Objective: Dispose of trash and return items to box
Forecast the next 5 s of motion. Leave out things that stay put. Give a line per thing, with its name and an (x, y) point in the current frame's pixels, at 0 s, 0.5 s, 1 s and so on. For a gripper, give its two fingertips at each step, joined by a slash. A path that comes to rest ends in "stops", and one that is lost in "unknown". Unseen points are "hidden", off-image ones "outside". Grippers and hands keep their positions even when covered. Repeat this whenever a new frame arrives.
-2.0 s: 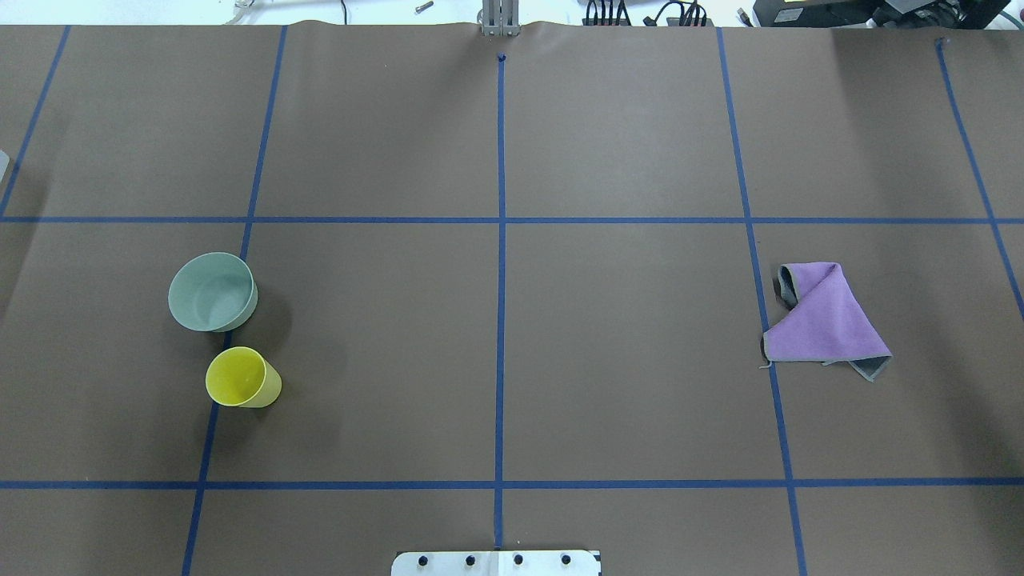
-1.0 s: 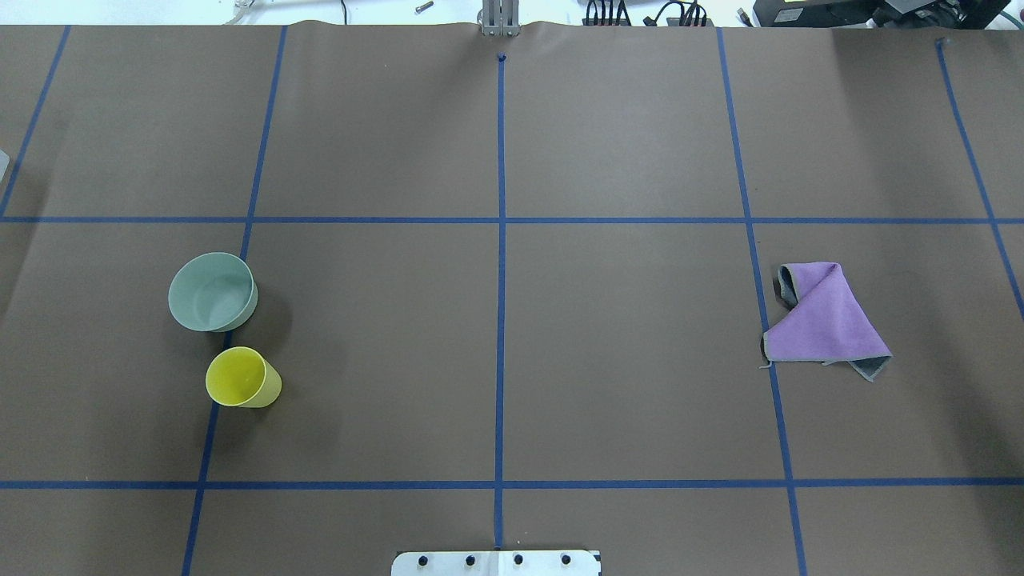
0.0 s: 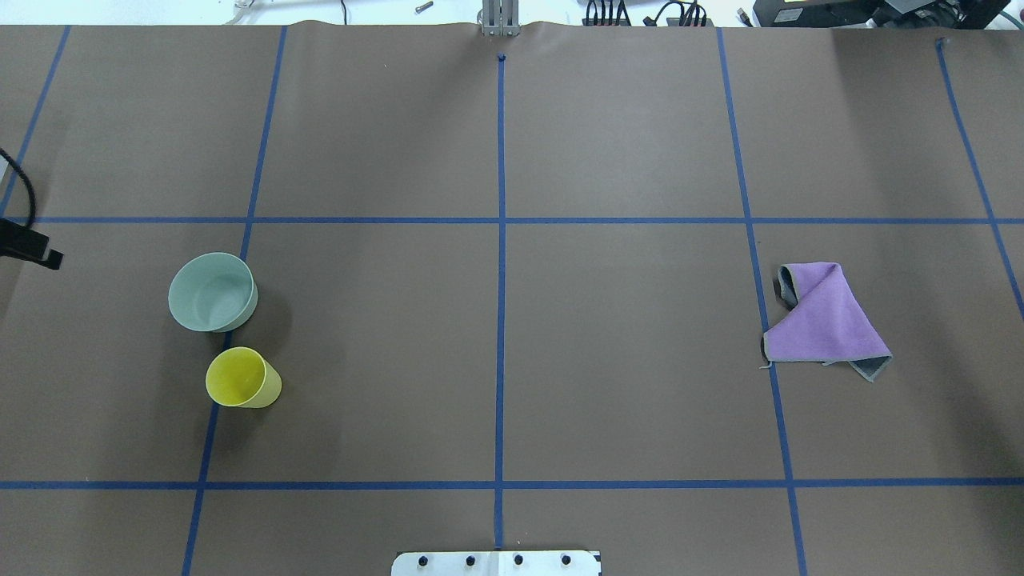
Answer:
pale green bowl: (213, 293) (213, 293) (214, 293) (218, 293) (233, 274) (133, 200) hidden hidden hidden hidden hidden
robot's left gripper: outside/(53, 263) (99, 273)/(157, 271) (136, 296)/(193, 296) (168, 297)/(201, 296) (213, 289)/(214, 289) (101, 203)/(102, 202) outside outside outside outside outside

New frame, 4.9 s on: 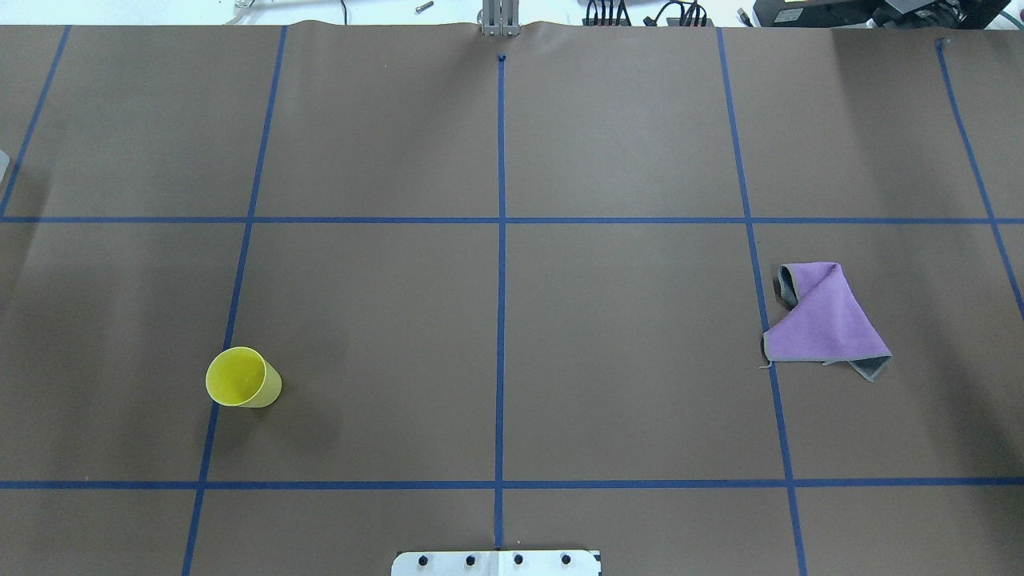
purple cloth: (824, 322) (824, 322) (824, 322) (824, 322) (824, 322) (828, 322) (832, 315) (857, 288) (931, 267) hidden hidden
robot's right gripper: outside (970, 285)/outside (871, 270)/(923, 267) (825, 278)/(876, 276) (806, 278)/(856, 276) (812, 285)/(853, 283) (832, 288)/(835, 288) (877, 253)/(880, 253) outside outside outside

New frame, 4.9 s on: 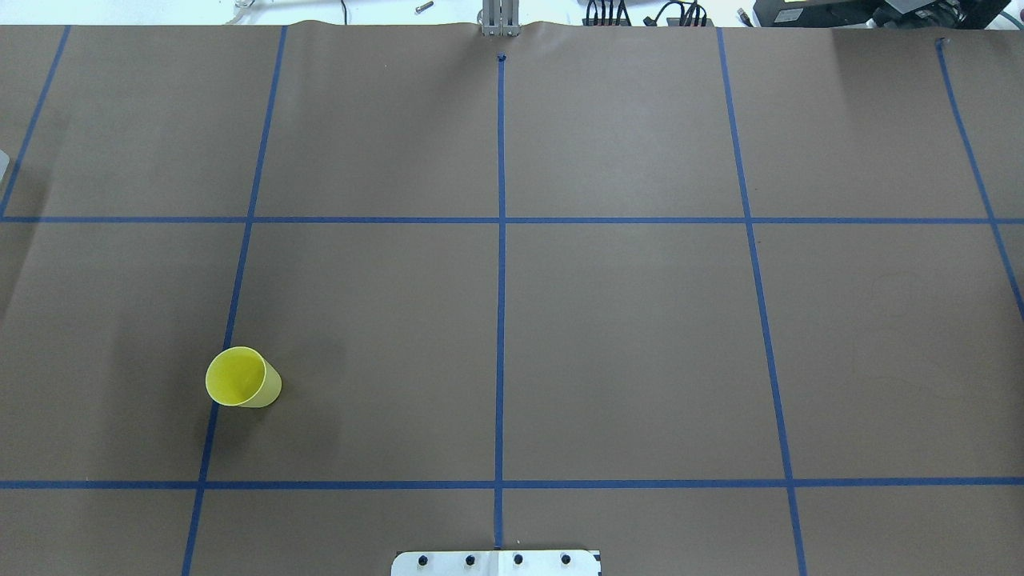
yellow cup: (243, 378) (243, 378) (243, 378) (243, 378) (243, 378) (243, 378) (246, 370) (191, 309) hidden hidden hidden
robot's left gripper: outside outside/(15, 178) (109, 289)/(161, 273) (170, 362)/(222, 350) (189, 377)/(238, 365) (199, 383)/(244, 372) (228, 379)/(230, 379) (171, 318)/(172, 318) outside outside outside
robot's right gripper: outside outside outside outside outside outside outside outside (966, 212)/(1017, 219) (877, 235)/(928, 244) (857, 244)/(908, 254)

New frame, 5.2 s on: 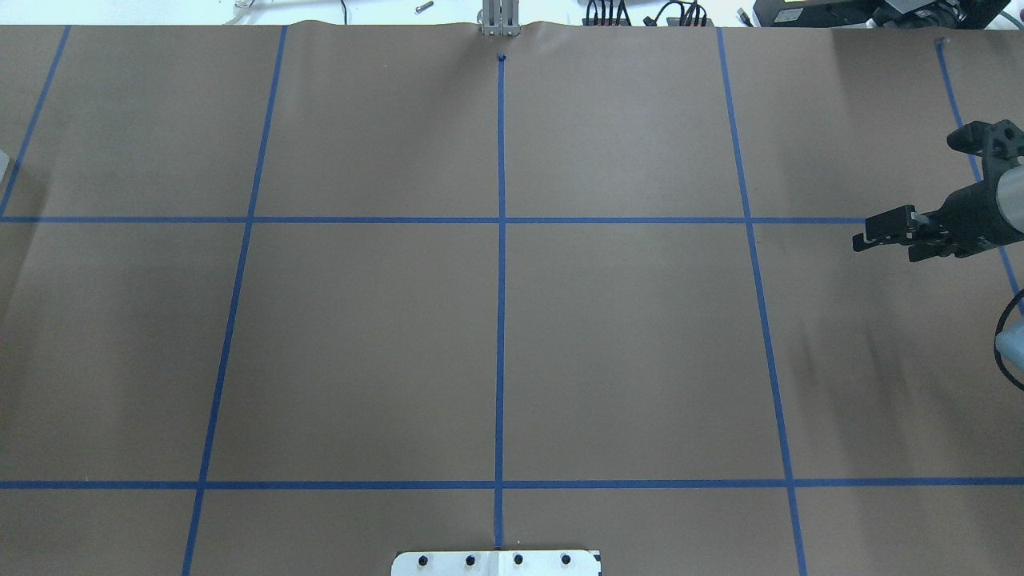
robot's right gripper: (853, 248)/(904, 257) (849, 250)/(900, 258) (848, 250)/(899, 258) (848, 251)/(899, 259) (847, 252)/(899, 260) (847, 252)/(898, 260) (846, 251)/(897, 259) (846, 251)/(897, 259) (852, 252)/(904, 260) (934, 246)/(986, 257) outside

